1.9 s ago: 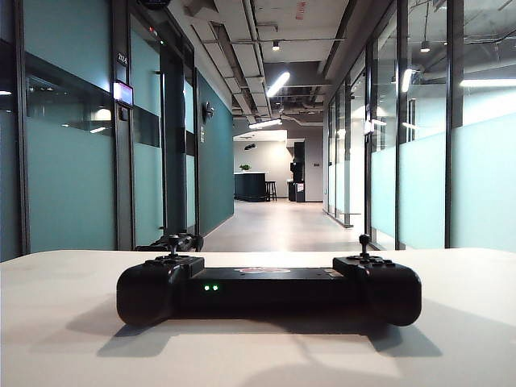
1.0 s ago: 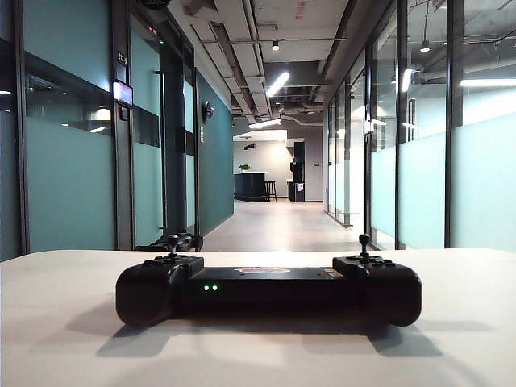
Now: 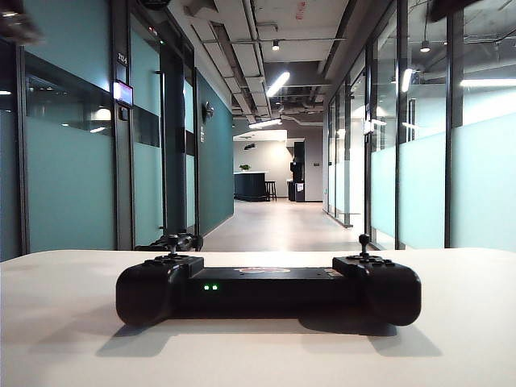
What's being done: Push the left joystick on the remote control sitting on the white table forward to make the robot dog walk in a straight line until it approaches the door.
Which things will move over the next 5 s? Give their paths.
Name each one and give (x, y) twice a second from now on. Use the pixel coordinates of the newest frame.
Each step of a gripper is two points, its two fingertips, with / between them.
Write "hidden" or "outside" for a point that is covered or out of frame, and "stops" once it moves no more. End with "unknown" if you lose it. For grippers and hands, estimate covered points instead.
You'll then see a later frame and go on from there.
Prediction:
black remote control: (269, 289) (269, 289) (269, 289) (269, 289) (269, 289) (269, 289) (269, 289) (270, 289) (271, 282) (284, 288) (287, 289)
robot's left gripper: (37, 39)/(37, 39) (104, 22)/(104, 22) (113, 31)/(113, 31) (113, 31)/(113, 31) (113, 32)/(113, 32) (114, 33)/(114, 33) (114, 33)/(114, 33) (114, 33)/(114, 33) (115, 42)/(115, 42) (147, 171)/(147, 171) (190, 237)/(190, 237)
robot's right gripper: (437, 12)/(439, 12) (399, 89)/(401, 90) (359, 176)/(439, 197) (355, 227)/(434, 240) (348, 274)/(427, 280) (339, 296)/(417, 301) (338, 316)/(416, 320) (344, 315)/(408, 320) (350, 313)/(403, 321) (371, 319)/(425, 323) (373, 320)/(427, 323)

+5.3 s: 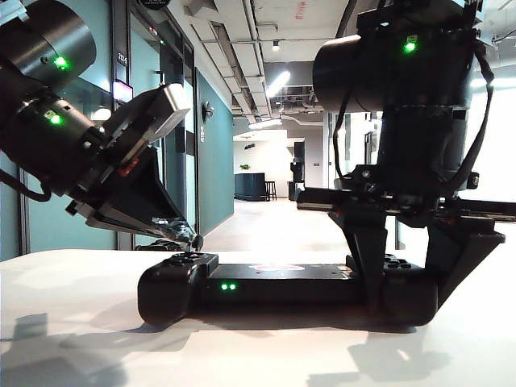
black robot dog: (169, 255) (169, 255) (169, 255) (170, 255) (171, 254) (179, 251) (192, 244) (204, 238) (216, 232) (226, 228) (237, 224)
robot's left gripper: (197, 243)/(197, 243) (203, 257)/(203, 257) (205, 252)/(205, 252) (208, 246)/(208, 246) (212, 249)/(212, 249) stops

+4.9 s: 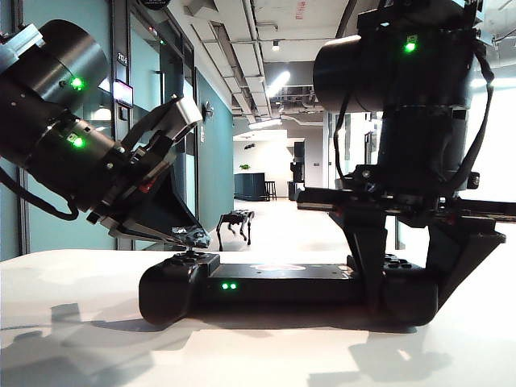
black robot dog: (235, 225) (244, 222) (249, 220) stops
robot's left gripper: (213, 248)/(213, 248) (213, 248)/(213, 248) (202, 157)/(202, 157) outside outside outside outside outside outside outside outside
robot's right gripper: (373, 320)/(428, 323) (373, 320)/(428, 324) (372, 320)/(427, 323) (358, 314)/(437, 318) (386, 143)/(403, 147) (415, 27)/(417, 27) (412, 14)/(413, 15) (413, 20)/(414, 21) stops

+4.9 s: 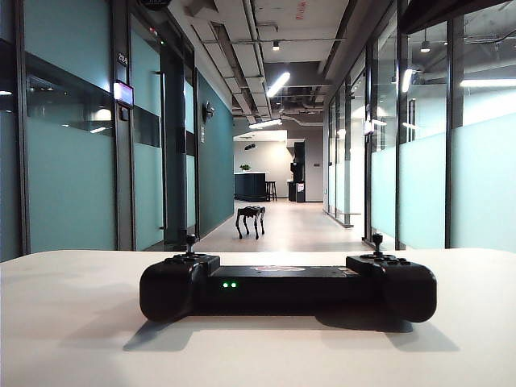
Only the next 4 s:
robot's right gripper: (413, 20)/(414, 21) (413, 20)/(414, 21) (413, 20)/(414, 21) (413, 20)/(414, 21) (438, 27)/(439, 28) outside outside stops

